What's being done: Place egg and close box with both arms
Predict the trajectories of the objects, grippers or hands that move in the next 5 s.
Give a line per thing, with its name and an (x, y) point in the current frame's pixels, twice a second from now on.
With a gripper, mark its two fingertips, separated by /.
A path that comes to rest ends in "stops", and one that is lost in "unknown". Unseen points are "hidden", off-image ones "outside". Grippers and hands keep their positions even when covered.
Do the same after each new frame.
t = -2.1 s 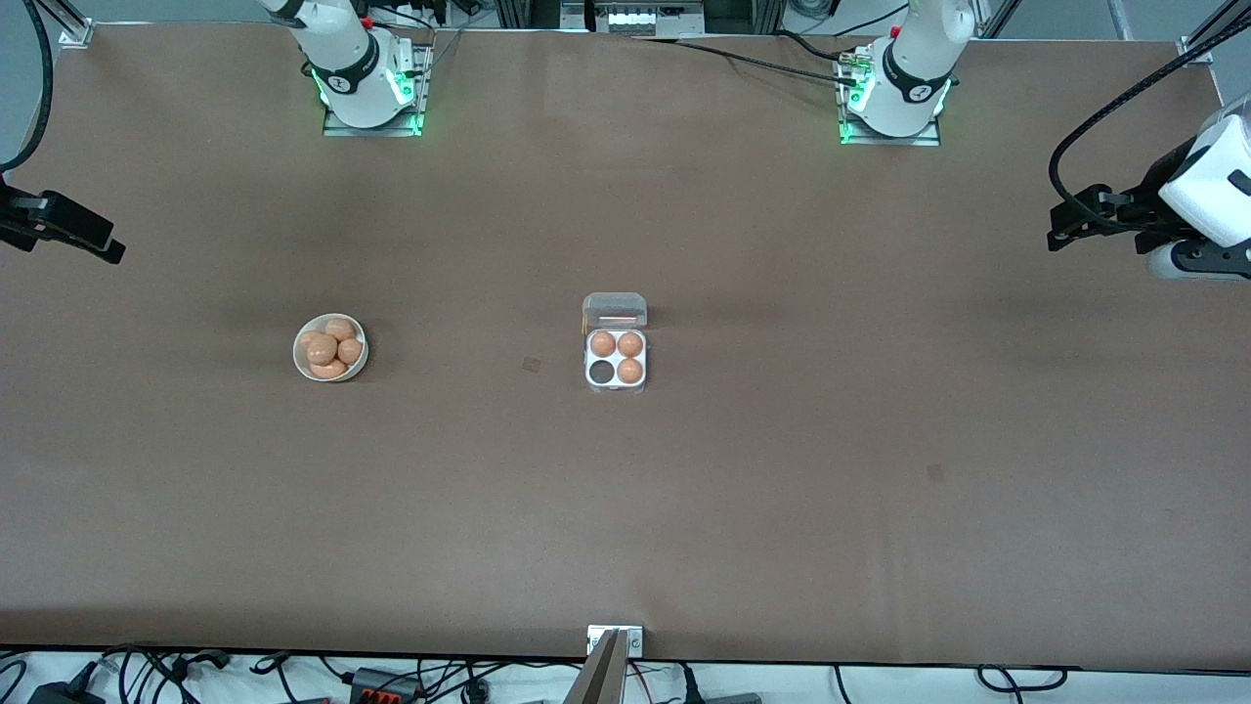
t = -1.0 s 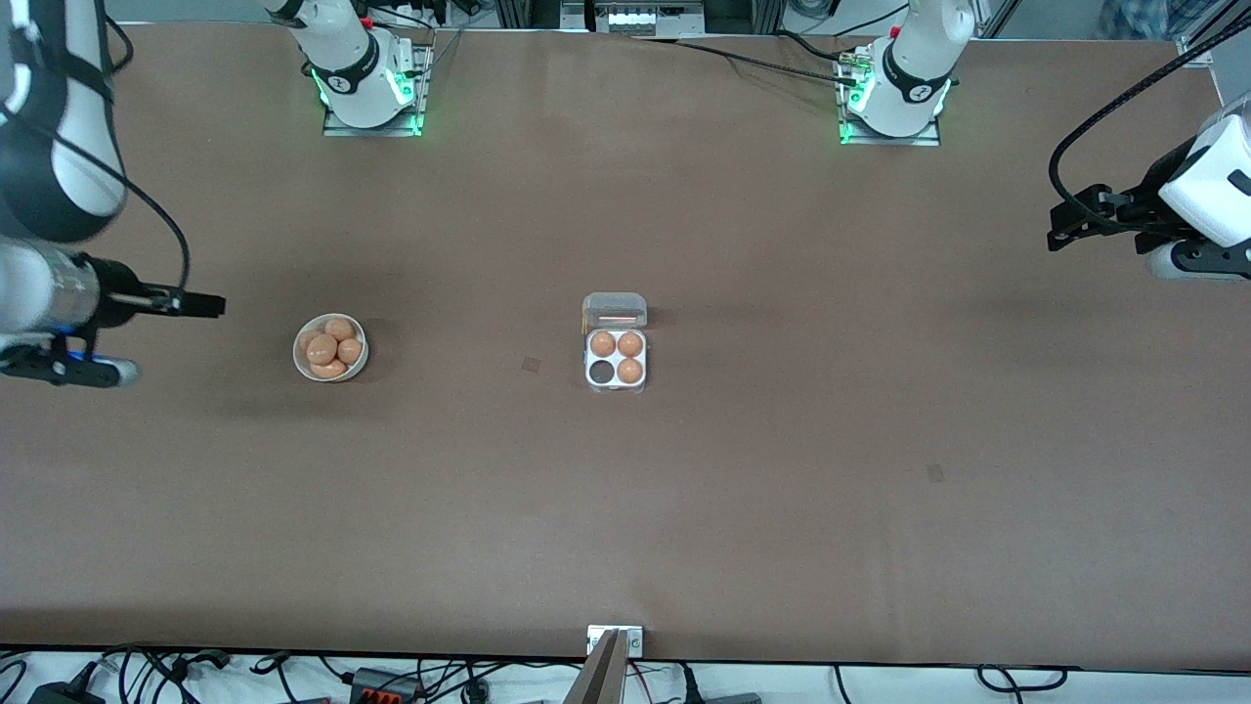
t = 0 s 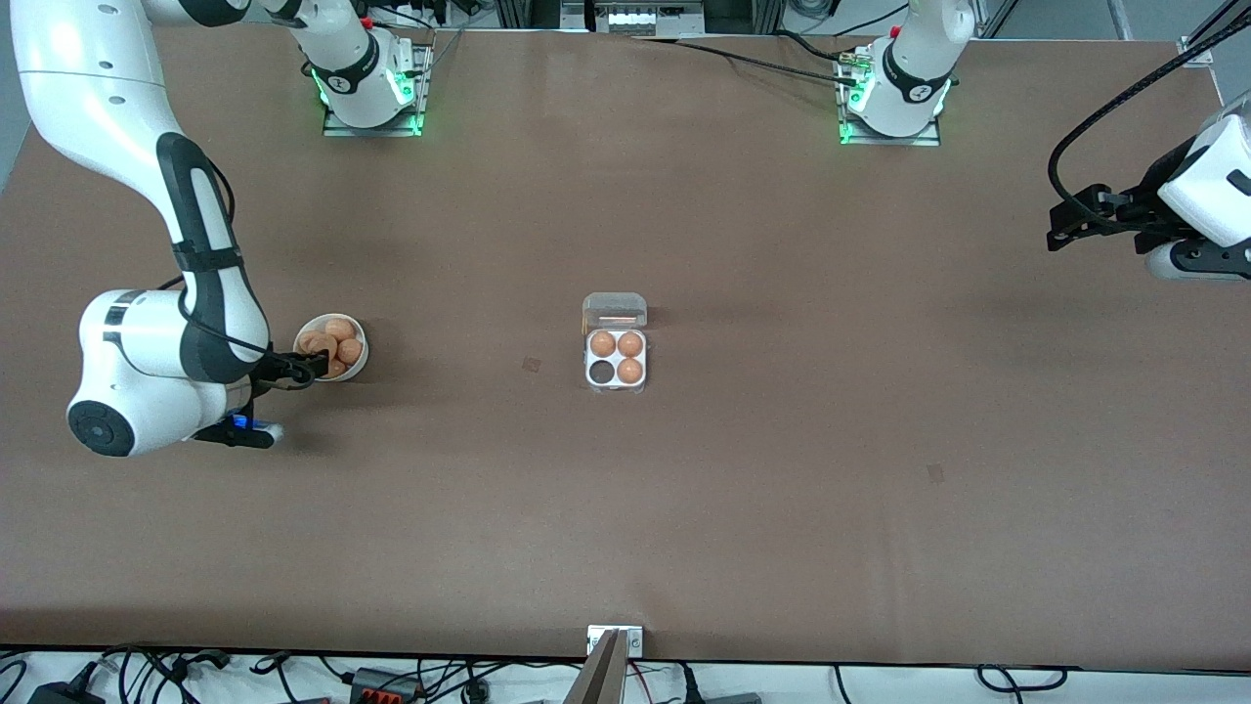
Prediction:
brown egg: (323, 348) (323, 348) (323, 348) (323, 348) (323, 348) (315, 351) (308, 357) (360, 367) (467, 380) (548, 378) (593, 368)
robot's right gripper: (272, 348)/(323, 354) (291, 357)/(340, 363) (291, 358)/(341, 364) (297, 352)/(337, 358) (307, 352)/(331, 355) (305, 355)/(329, 358) (280, 363)/(307, 364) (322, 385)/(352, 381) (456, 396)/(485, 386) (546, 380)/(571, 367) (585, 376)/(607, 363)

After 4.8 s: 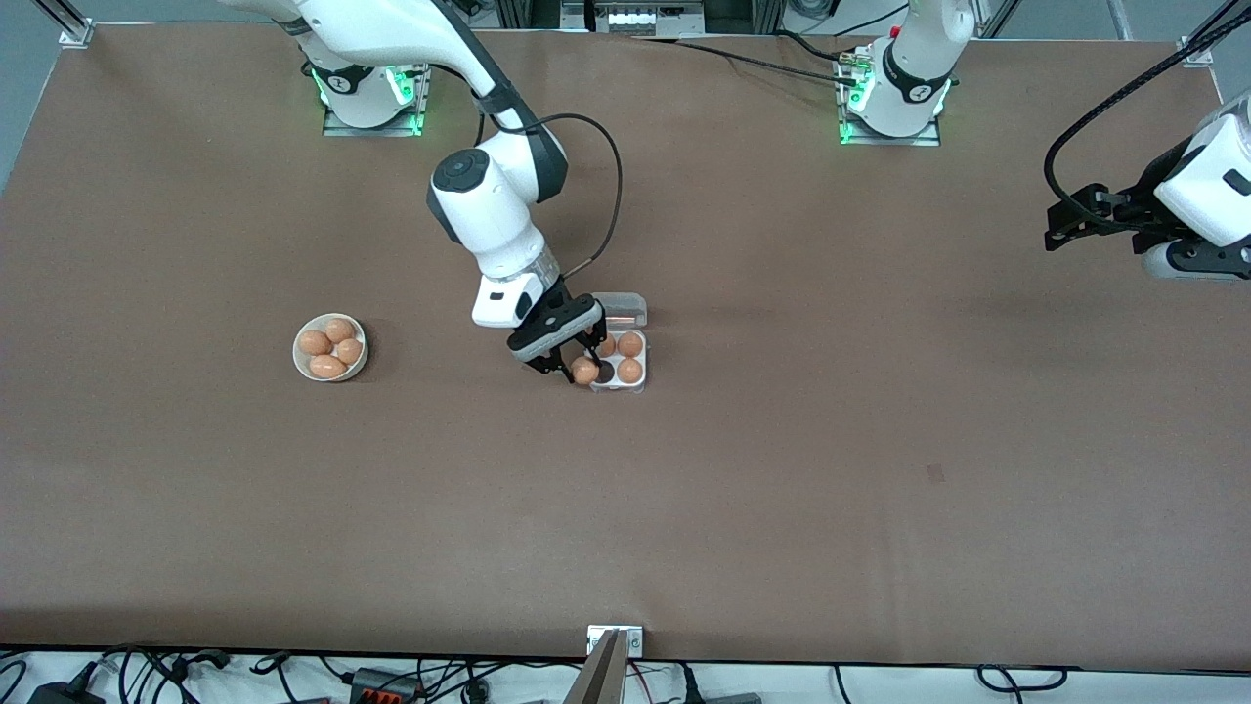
clear plastic egg box lid: (614, 309) (614, 309) (614, 309) (614, 309) (614, 309) (614, 309) (614, 309) (614, 309) (614, 309) (614, 320) (615, 337)
robot's left gripper: (1051, 240)/(1132, 243) (1051, 240)/(1132, 244) (1051, 240)/(1132, 244) (1051, 240)/(1132, 244) (1051, 240)/(1132, 244) (1038, 250)/(1116, 254) (1029, 255)/(1086, 260) (986, 239)/(987, 239) (786, 206)/(787, 207) (665, 233)/(666, 233) (617, 263)/(618, 263)
robot's right gripper: (573, 379)/(596, 366) (595, 371)/(617, 357) (594, 371)/(616, 358) (587, 375)/(615, 357) (564, 385)/(612, 358) (431, 354)/(493, 332) (176, 288)/(244, 289) (15, 212)/(100, 226) (10, 224)/(90, 242) (21, 222)/(99, 239) (46, 228)/(121, 238)

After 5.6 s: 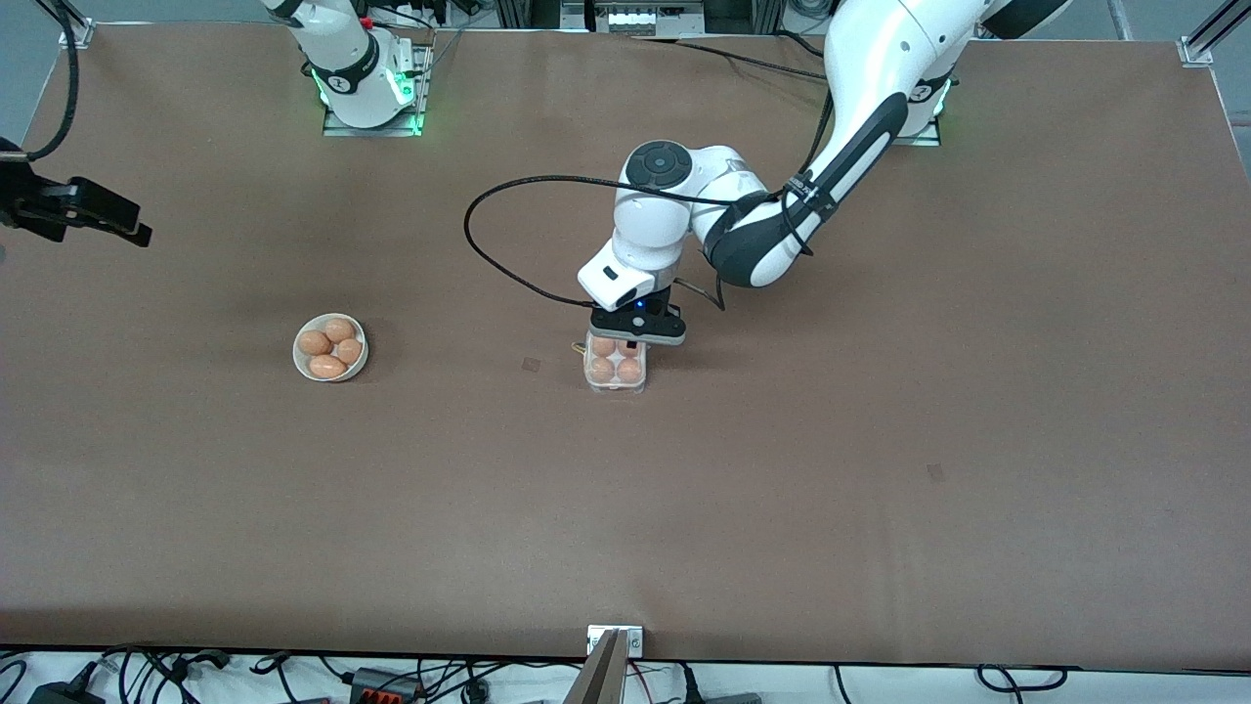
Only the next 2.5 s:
robot's left gripper: (632, 340)/(633, 340) (680, 324)/(681, 324) (775, 311)/(776, 312) (898, 341)/(905, 344) (982, 299)/(1018, 311) (1019, 254)/(1095, 269)

